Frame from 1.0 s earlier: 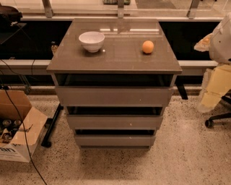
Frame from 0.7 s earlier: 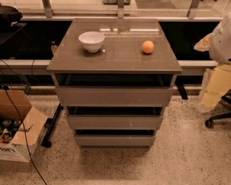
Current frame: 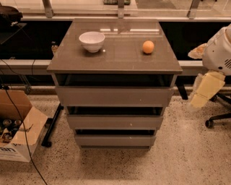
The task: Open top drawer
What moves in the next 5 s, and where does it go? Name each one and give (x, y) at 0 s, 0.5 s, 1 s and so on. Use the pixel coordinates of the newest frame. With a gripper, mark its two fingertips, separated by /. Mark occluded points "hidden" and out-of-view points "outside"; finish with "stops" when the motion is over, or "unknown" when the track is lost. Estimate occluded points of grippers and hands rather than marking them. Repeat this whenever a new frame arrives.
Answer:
robot gripper: (191, 108)/(189, 55) (181, 109)/(182, 60) (177, 109)/(180, 64) (165, 118)/(177, 75) (156, 121)/(171, 81) (149, 117)/(164, 81) (144, 114)/(158, 82) (138, 112)/(150, 82) (135, 110)/(146, 83) (134, 107)/(143, 84) (136, 104)/(141, 89)

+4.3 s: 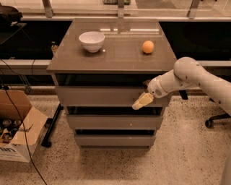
gray top drawer: (114, 91) (114, 93) (114, 95) (113, 96) (113, 96) (113, 96) (114, 95) (113, 95) (113, 97) (113, 99) (114, 100)
robot gripper: (134, 107)/(143, 83) (135, 105)/(142, 87) (137, 102)/(140, 91) (138, 101)/(139, 94) (138, 100)/(139, 93) (136, 107)/(141, 91) (137, 114)/(147, 87) (137, 111)/(144, 90) (140, 105)/(143, 95) (139, 109)/(141, 100) (138, 115)/(142, 97)

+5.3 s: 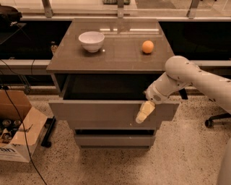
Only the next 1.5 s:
gray top drawer: (114, 99) (114, 101) (114, 103) (114, 104)
robot gripper: (138, 121)/(144, 92) (140, 123)/(146, 99) (142, 126)/(147, 105) (143, 128)/(148, 109)

